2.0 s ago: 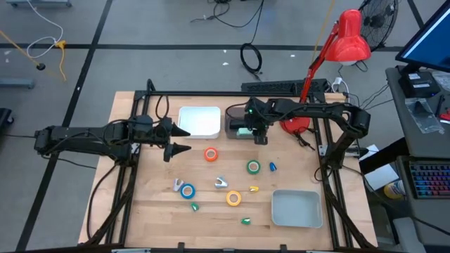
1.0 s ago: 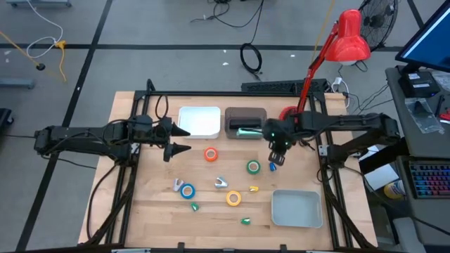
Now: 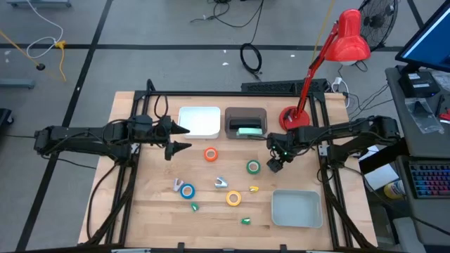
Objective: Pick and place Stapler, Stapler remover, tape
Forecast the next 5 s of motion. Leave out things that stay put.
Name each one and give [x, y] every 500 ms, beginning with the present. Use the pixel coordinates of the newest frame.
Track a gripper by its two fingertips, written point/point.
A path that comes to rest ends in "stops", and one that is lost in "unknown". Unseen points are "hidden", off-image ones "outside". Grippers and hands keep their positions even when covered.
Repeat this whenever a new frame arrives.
blue staple remover: hidden hidden hidden hidden hidden [251, 130] [252, 114] [252, 116] hidden hidden hidden
robot's right gripper: [273, 168]/[282, 162] [268, 168]/[277, 162] [270, 169]/[278, 164] [273, 168]/[277, 166] [271, 169]/[273, 168] [249, 125]/[250, 125] [250, 119]/[251, 118] [252, 119]/[253, 117] [253, 117]/[253, 115] [257, 117]/[258, 114] [257, 117]/[258, 114]

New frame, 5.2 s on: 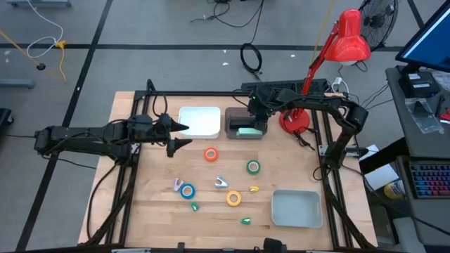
robot's left gripper: [189, 128]/[192, 140] [189, 128]/[192, 140] [189, 128]/[192, 140] [189, 128]/[192, 140] [189, 128]/[192, 140] [190, 129]/[192, 142] [190, 136]/[190, 150] stops
robot's right gripper: [257, 118]/[258, 114] [257, 118]/[258, 112] [251, 123]/[252, 119] [253, 162]/[251, 158] [253, 181]/[250, 176] [253, 192]/[251, 183] [254, 194]/[253, 184] [254, 192]/[253, 182] [254, 193]/[253, 183] [254, 191]/[254, 185] [252, 185]/[252, 183]

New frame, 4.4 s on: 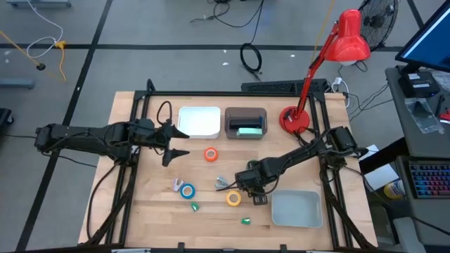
robot's left gripper: [190, 138]/[190, 152] [190, 138]/[190, 152] [190, 137]/[190, 152] [190, 134]/[191, 149] [190, 131]/[192, 145] [188, 127]/[192, 140] stops
robot's right gripper: [254, 192]/[254, 184] [253, 187]/[253, 184] [241, 166]/[241, 164] [244, 116]/[245, 113] [247, 110]/[248, 108] [247, 118]/[247, 116] [254, 127]/[254, 125] [255, 128]/[255, 125] [256, 129]/[257, 126] [255, 126]/[255, 124] [243, 130]/[243, 127]

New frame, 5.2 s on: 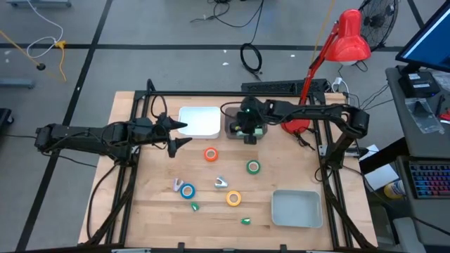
robot's left gripper: [188, 125]/[192, 138] [188, 125]/[192, 138] [188, 125]/[192, 138] [188, 125]/[192, 138] [188, 125]/[192, 138] [188, 125]/[192, 137] [188, 125]/[192, 137] [188, 126]/[193, 136] [190, 131]/[193, 141] [194, 157]/[197, 171] [198, 182]/[196, 200]
robot's right gripper: [237, 130]/[237, 128] [232, 130]/[232, 127] [231, 132]/[232, 130] [232, 133]/[233, 129] [233, 132]/[233, 125] [237, 116]/[237, 113] [259, 110]/[259, 110] [272, 121]/[272, 121] [280, 127]/[280, 127] stops

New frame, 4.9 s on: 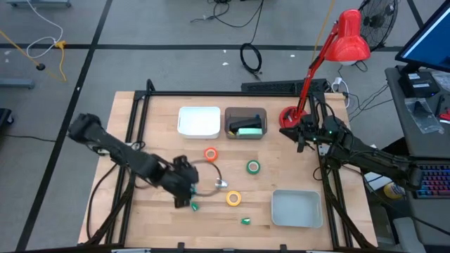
robot's left gripper: [195, 177]/[196, 194] [201, 194]/[196, 211] [201, 198]/[195, 214] [199, 199]/[192, 215] [197, 198]/[190, 213] [198, 199]/[191, 214] [196, 201]/[191, 211] [193, 204]/[190, 209] [192, 204]/[191, 207] [204, 196]/[204, 198] [231, 169]/[231, 172]
robot's right gripper: [279, 130]/[279, 130] [279, 131]/[279, 131] [279, 132]/[279, 132] [279, 132]/[279, 132] [279, 132]/[279, 132] [279, 132]/[279, 132] [279, 132]/[279, 132] [279, 132]/[279, 132] [279, 132]/[279, 132] [280, 135]/[280, 135] [283, 139]/[282, 138]

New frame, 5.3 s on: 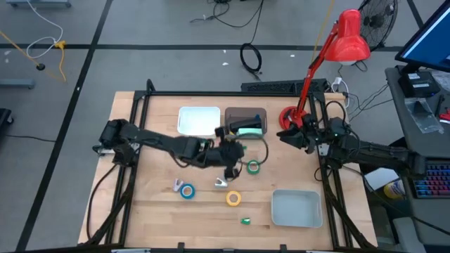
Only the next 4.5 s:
green staple remover: [243, 148] [248, 125] [249, 116] [250, 115] [250, 115] [251, 115] hidden hidden hidden hidden
robot's left gripper: [241, 144]/[242, 147] [244, 120]/[245, 123] [245, 113]/[246, 116] [245, 113]/[246, 116] [249, 113]/[250, 116] [250, 115]/[251, 117] [250, 115]/[251, 117] [250, 114]/[251, 116] stops
robot's right gripper: [280, 138]/[277, 135] [270, 128]/[267, 123] [252, 123]/[252, 116] [250, 119]/[250, 113] [250, 117]/[251, 111] [251, 114]/[251, 110] stops

